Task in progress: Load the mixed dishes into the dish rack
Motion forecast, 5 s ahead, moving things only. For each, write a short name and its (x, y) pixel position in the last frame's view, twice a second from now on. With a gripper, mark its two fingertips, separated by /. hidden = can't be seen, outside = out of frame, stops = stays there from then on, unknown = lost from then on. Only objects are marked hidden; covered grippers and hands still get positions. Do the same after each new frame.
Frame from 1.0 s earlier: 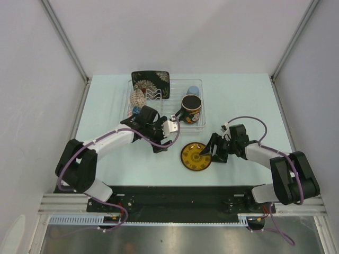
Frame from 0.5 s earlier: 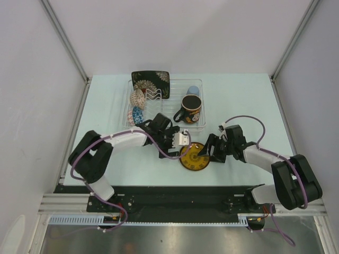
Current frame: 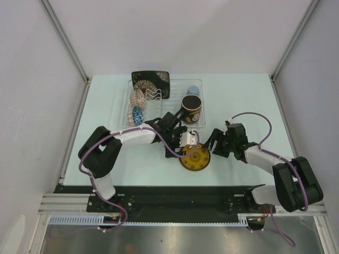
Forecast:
round yellow patterned plate: (194, 156) (195, 157) (196, 158) (197, 158) (198, 157) (200, 150) (192, 127) (155, 110) (152, 108) stops
robot's left gripper: (180, 140)/(178, 157) (180, 146)/(178, 163) (182, 149)/(180, 166) (184, 151)/(182, 167) (190, 150)/(189, 167) (184, 134)/(187, 149) (140, 84)/(153, 96) (121, 98)/(134, 105) (120, 97)/(132, 101) stops
robot's right gripper: (203, 147)/(213, 152) (198, 149)/(208, 152) (198, 155)/(208, 158) (199, 154)/(207, 156) (199, 156)/(202, 157) (202, 151)/(203, 151) (195, 127)/(196, 127) (159, 106)/(160, 104) (152, 95)/(153, 93) (150, 103)/(150, 101) (152, 102)/(153, 100)

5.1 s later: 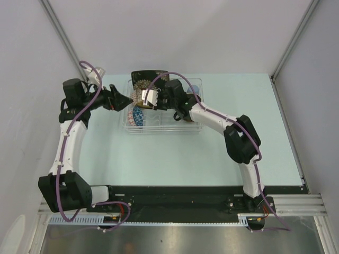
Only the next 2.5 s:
robot's left gripper: (121, 96)/(132, 100) (121, 96)/(132, 100) (121, 96)/(132, 100) (121, 96)/(132, 100) (121, 97)/(132, 100) (118, 106)/(131, 109)
robot's right gripper: (153, 102)/(153, 100) (153, 105)/(153, 104) (154, 107)/(154, 105) (152, 113)/(158, 98) (153, 104)/(161, 87) (176, 103)/(195, 93)

